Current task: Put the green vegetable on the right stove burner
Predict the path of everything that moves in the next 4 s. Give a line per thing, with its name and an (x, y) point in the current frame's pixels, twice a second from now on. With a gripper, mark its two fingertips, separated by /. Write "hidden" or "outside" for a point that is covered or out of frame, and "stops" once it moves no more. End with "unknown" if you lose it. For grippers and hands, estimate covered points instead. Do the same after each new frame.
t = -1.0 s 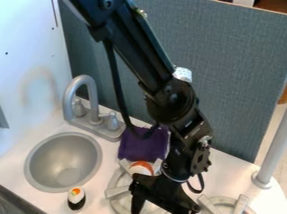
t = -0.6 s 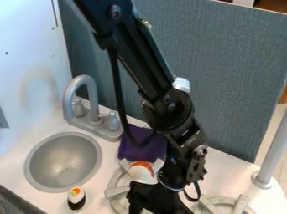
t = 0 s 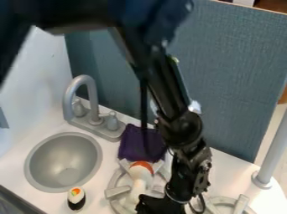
green toy vegetable: hidden hidden (170, 212) (207, 206) (220, 212) (237, 212) (237, 212) (233, 212) (230, 212)
black robot gripper: outside outside (158, 212)/(176, 212) (195, 206)/(212, 212) (213, 212)/(229, 212) (223, 212)/(240, 212) (214, 205)/(236, 206) (186, 181)/(217, 186) (170, 168)/(206, 175)

